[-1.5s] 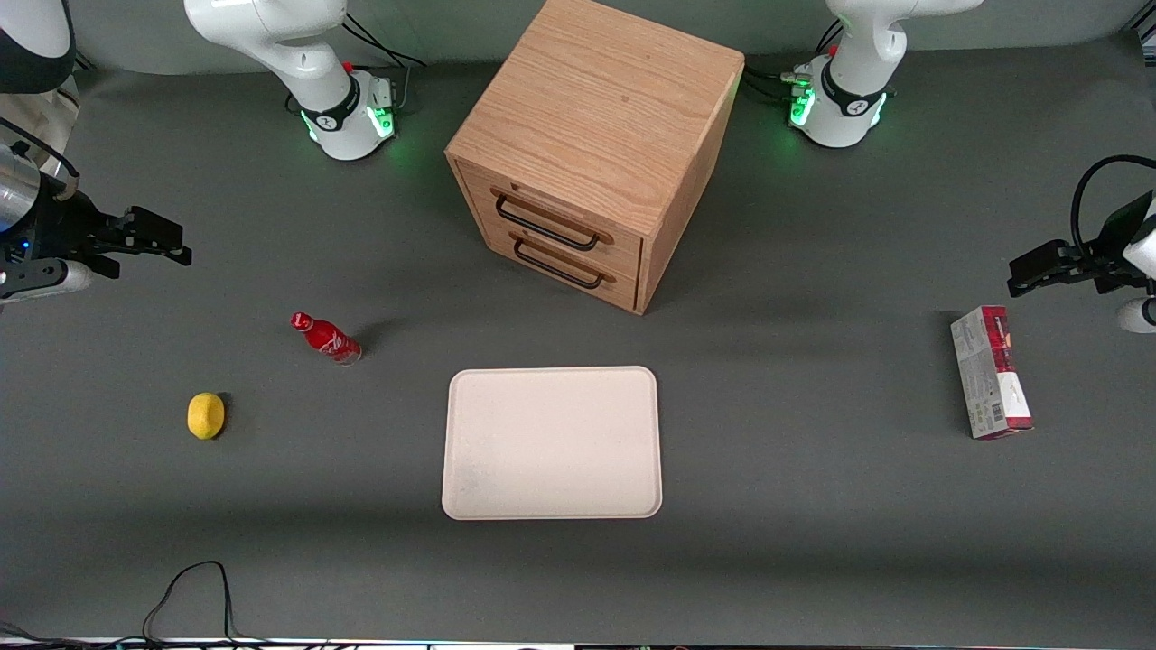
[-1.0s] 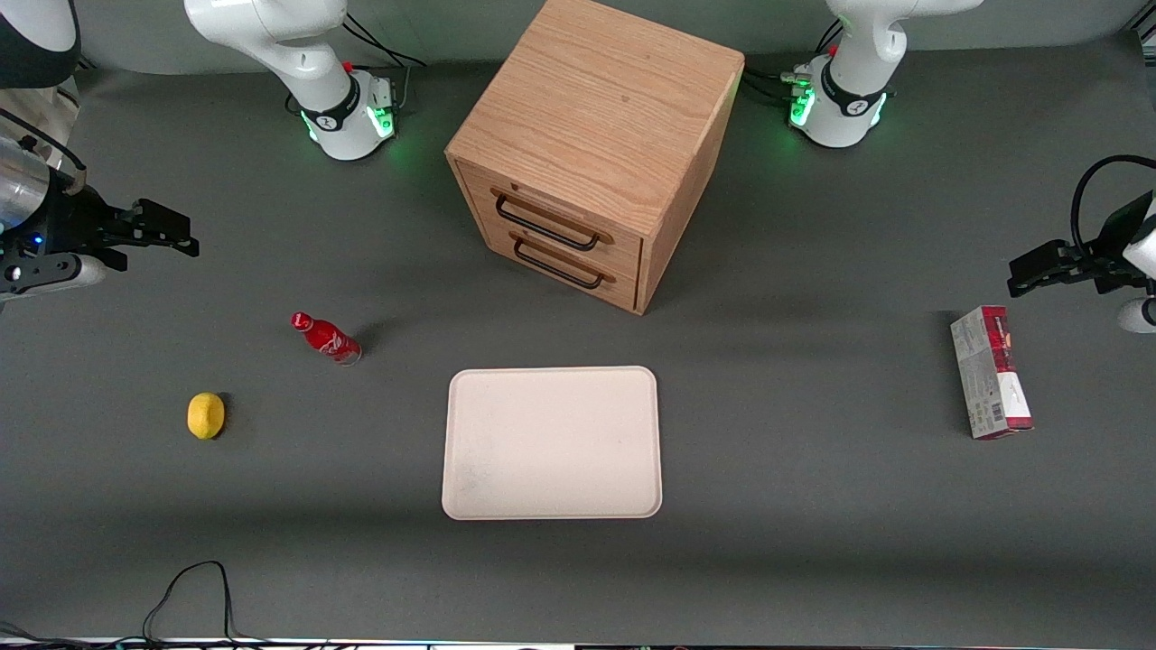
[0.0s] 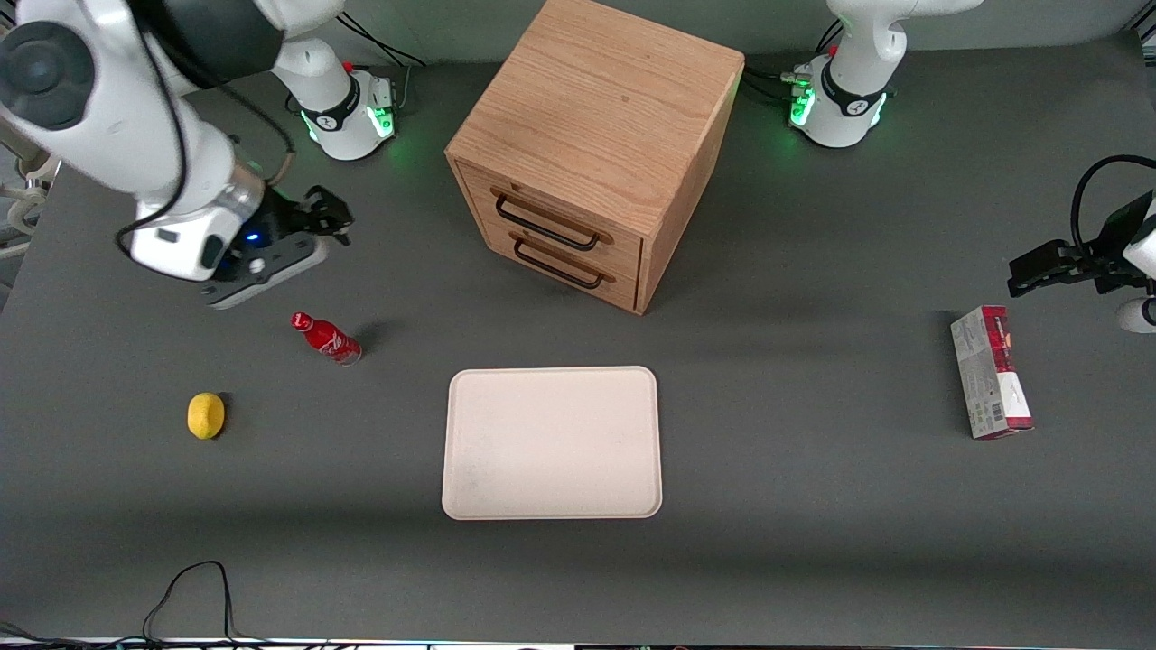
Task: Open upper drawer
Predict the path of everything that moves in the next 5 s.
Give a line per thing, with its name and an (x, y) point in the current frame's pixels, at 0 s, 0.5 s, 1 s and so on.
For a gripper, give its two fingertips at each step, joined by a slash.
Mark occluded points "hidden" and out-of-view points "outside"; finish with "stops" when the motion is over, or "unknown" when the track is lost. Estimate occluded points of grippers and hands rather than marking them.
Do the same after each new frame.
gripper: (280, 272)/(342, 241) (381, 281)/(437, 240) (474, 296)/(507, 242) (505, 296)/(527, 239) (517, 294)/(537, 238) (525, 292)/(545, 236) (524, 289)/(543, 235) (522, 287)/(541, 233) (525, 281)/(544, 226) stops

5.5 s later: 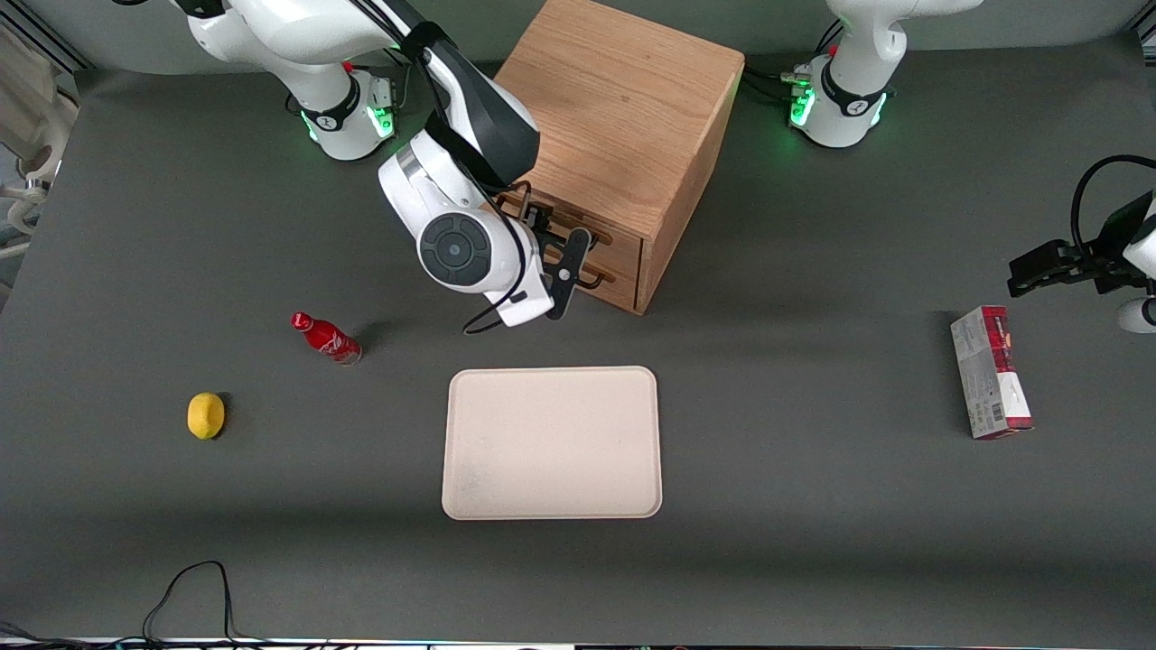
wooden upper drawer: (587, 155) (583, 163) (578, 172) (570, 185) (563, 196) (558, 205) (554, 213) (549, 220) (545, 227) (541, 234) (538, 241)
gripper: (527, 281)/(545, 229) (523, 295)/(542, 242) (520, 307)/(540, 255) (510, 318)/(532, 266) (501, 330)/(524, 278) (495, 338)/(519, 286) (488, 346)/(513, 294) (482, 354)/(507, 302) (476, 360)/(502, 308) (470, 368)/(497, 317) (461, 379)/(489, 327)

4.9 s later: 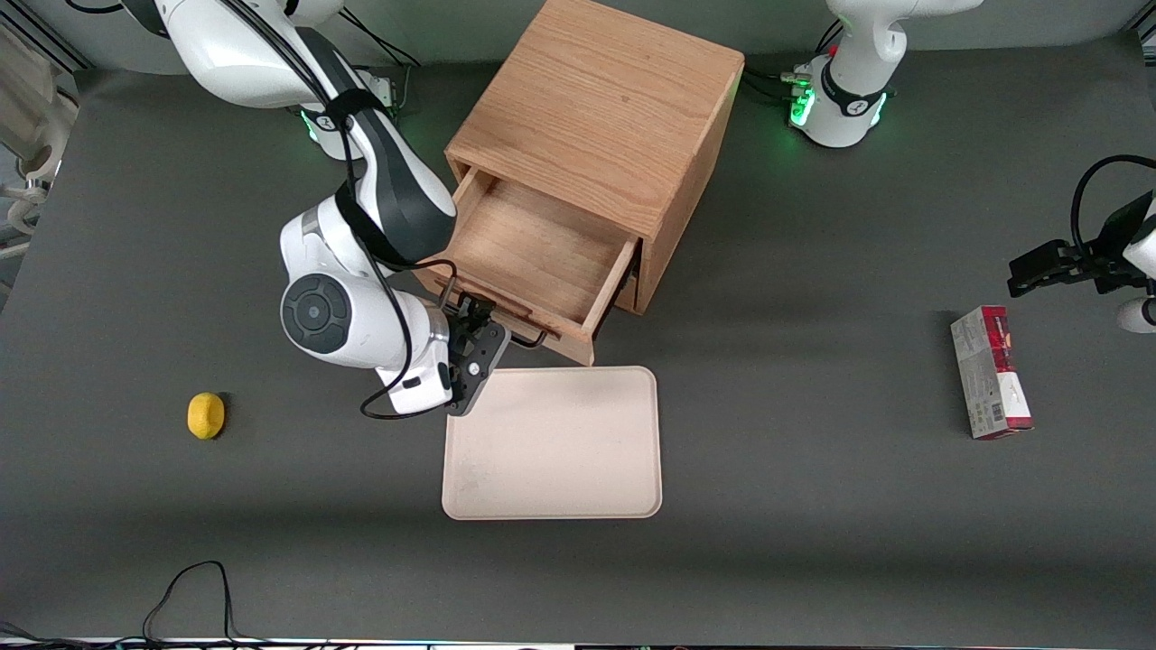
wooden upper drawer: (538, 240) (536, 244) (534, 248) (530, 254) (526, 262) (522, 269) stops
gripper: (463, 377)/(491, 325) (457, 385)/(486, 333) (458, 389)/(488, 337) (462, 397)/(490, 344) (456, 407)/(483, 353) (450, 414)/(477, 360) (445, 419)/(473, 365) (442, 424)/(471, 369) (427, 428)/(458, 371) (332, 399)/(373, 346) (251, 345)/(301, 308)

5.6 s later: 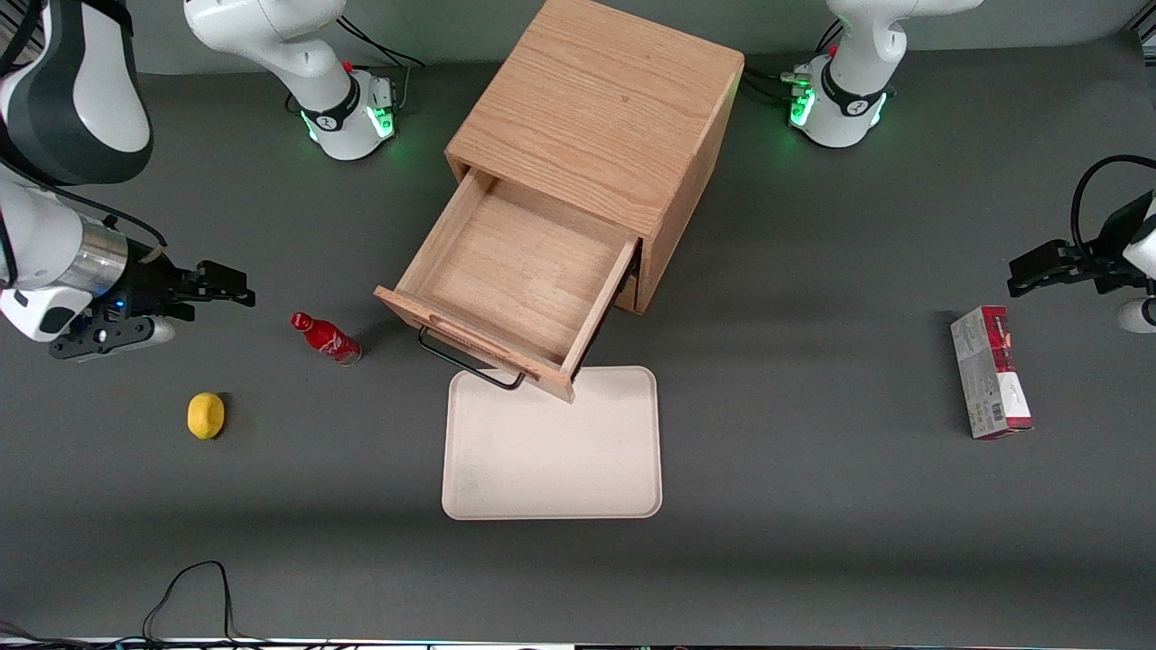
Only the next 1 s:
gripper: (195, 313)/(251, 300) (141, 286)/(202, 276) (156, 265)/(218, 253)

